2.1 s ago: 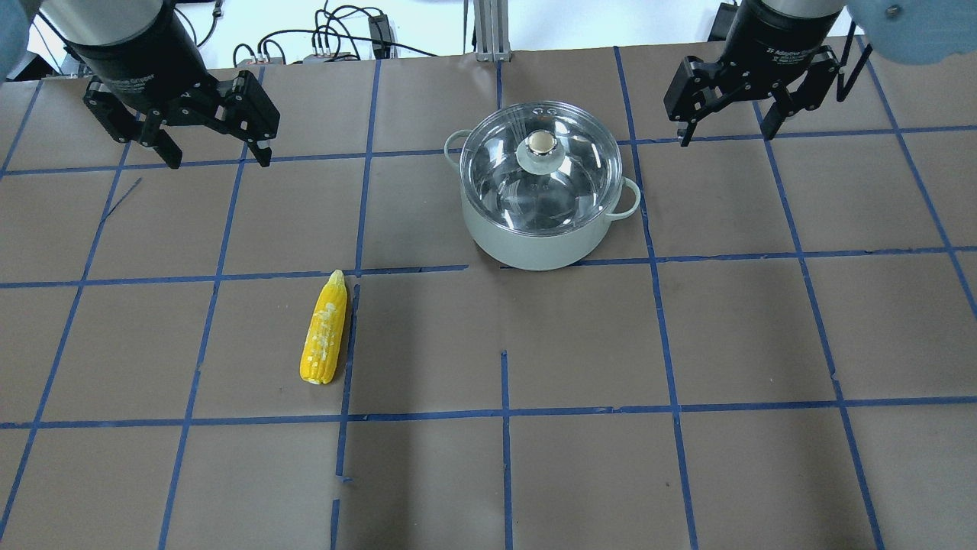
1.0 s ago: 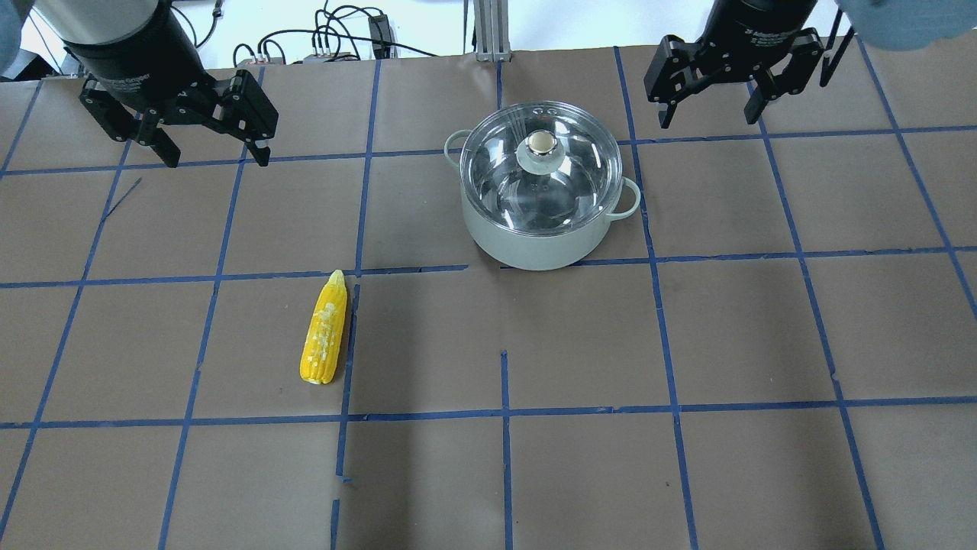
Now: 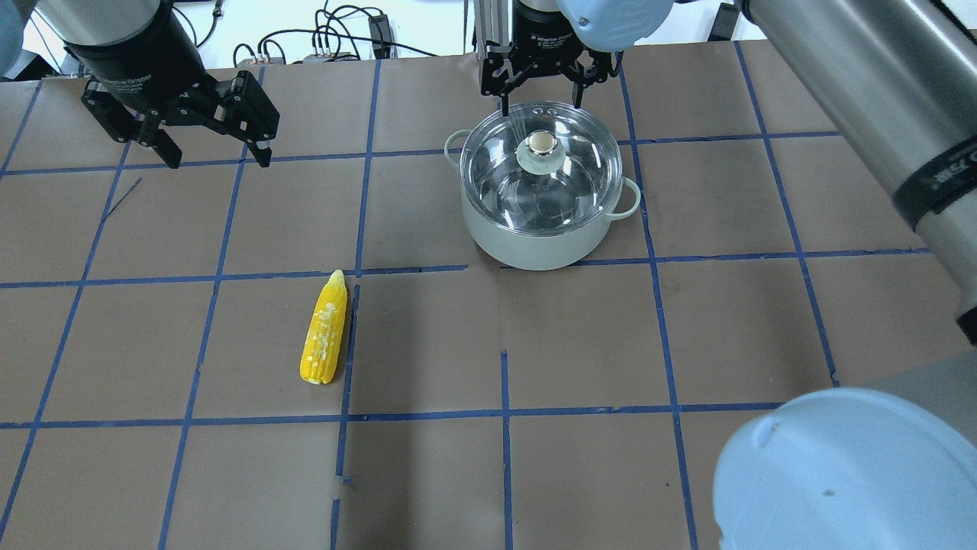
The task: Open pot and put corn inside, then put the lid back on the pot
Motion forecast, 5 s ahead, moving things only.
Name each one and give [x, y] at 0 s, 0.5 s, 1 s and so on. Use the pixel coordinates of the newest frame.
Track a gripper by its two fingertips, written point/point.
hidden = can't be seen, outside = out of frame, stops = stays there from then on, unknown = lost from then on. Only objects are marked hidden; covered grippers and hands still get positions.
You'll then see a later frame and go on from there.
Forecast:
glass pot lid: [540, 167] [540, 167] [541, 167] [543, 167] [546, 165] [566, 139] [619, 95] [689, 97] [708, 132] [709, 146] [712, 151]
robot's left gripper: [181, 162]/[264, 160] [180, 161]/[264, 159] [181, 162]/[264, 160] [181, 162]/[264, 160] [181, 162]/[264, 161] [180, 162]/[264, 160] [182, 164]/[265, 163] [218, 208]/[291, 206] [250, 274]/[313, 273] [277, 328]/[334, 327] [286, 337]/[341, 337]
robot's right gripper: [508, 114]/[574, 107] [507, 135]/[567, 128] [510, 147]/[569, 140] [512, 150]/[565, 143] [531, 147]/[563, 142] [542, 119]/[577, 113] [602, 58]/[644, 55] [683, 58]/[729, 57] [692, 99]/[738, 98] [691, 111]/[737, 110] [693, 116]/[739, 115]

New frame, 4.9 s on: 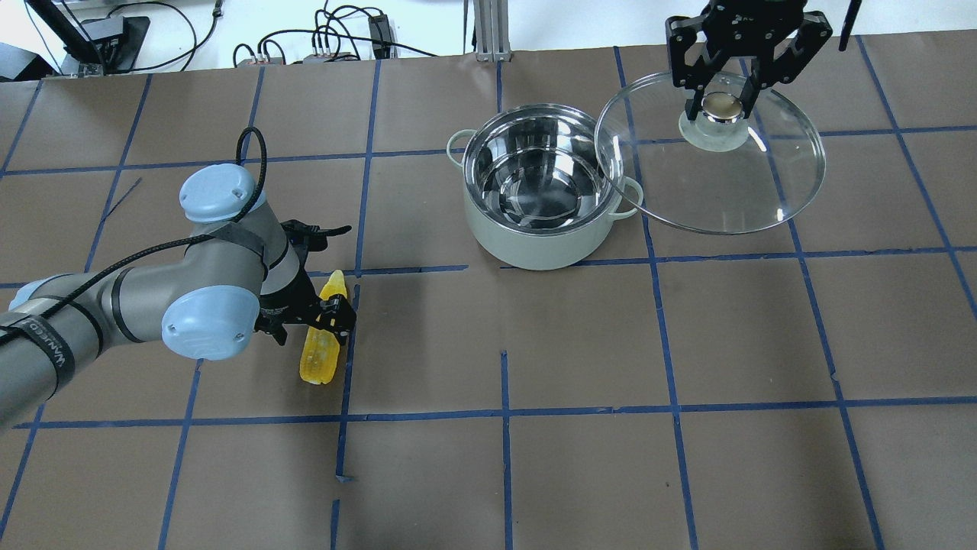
yellow corn cob: [324, 328] [323, 327] [321, 316] [321, 253] [375, 199] [464, 172] [512, 162] [511, 170] [515, 179] [527, 187] [528, 188]
robot's left gripper: [286, 338]/[341, 338] [295, 335]/[347, 335] [310, 327]/[333, 327] [312, 269]/[327, 268] [370, 193]/[386, 191] [473, 155]/[489, 151] [504, 151]/[520, 148] [504, 165]/[519, 162] [477, 161]/[529, 153] [416, 134]/[479, 131] [284, 157]/[356, 158]

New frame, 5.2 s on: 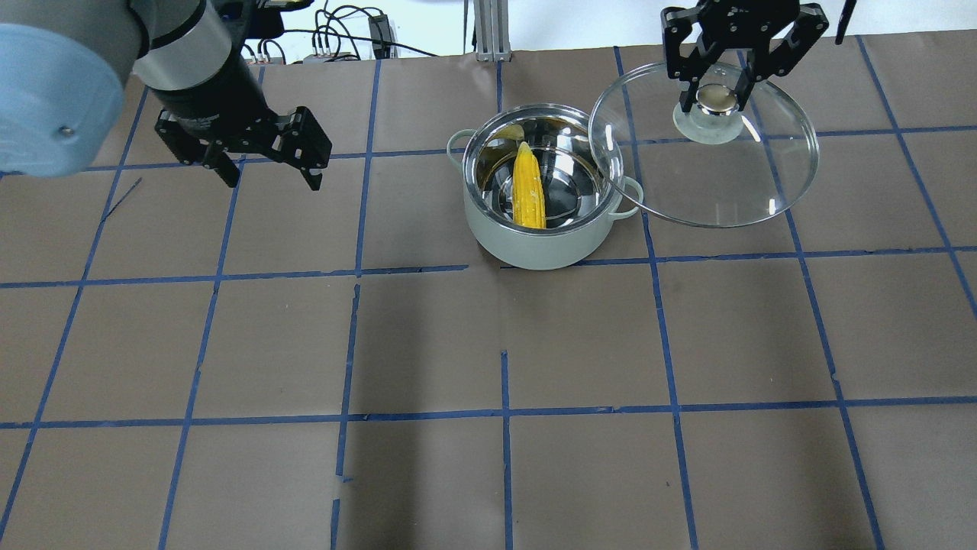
glass pot lid: [704, 144] [621, 139] [560, 138] [536, 154] [539, 160] stops
robot's left gripper: [239, 181]/[315, 183] [215, 193]/[295, 198] stops
robot's right gripper: [686, 108]/[732, 107] [599, 108]/[641, 106] [535, 111]/[572, 108] [520, 133]/[554, 130] [525, 138]/[558, 136] [527, 142]/[560, 139] [527, 142]/[559, 139] [526, 137]/[559, 135] [519, 132]/[567, 128] [539, 100]/[599, 96] [666, 54]/[747, 53]

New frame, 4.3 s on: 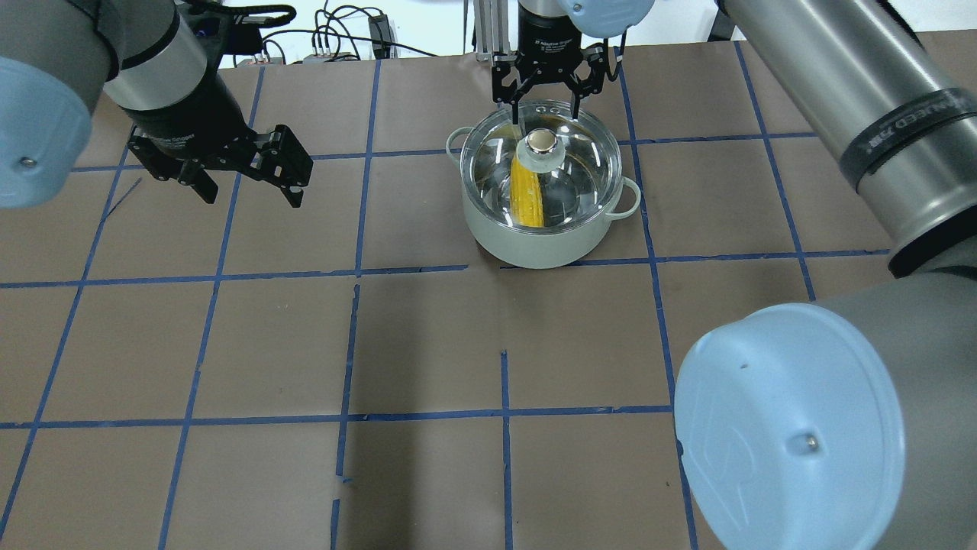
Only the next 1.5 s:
robot's right gripper: [521, 123]/[572, 119] [597, 70]/[671, 67] [704, 70]/[788, 71] [708, 129]/[792, 130]

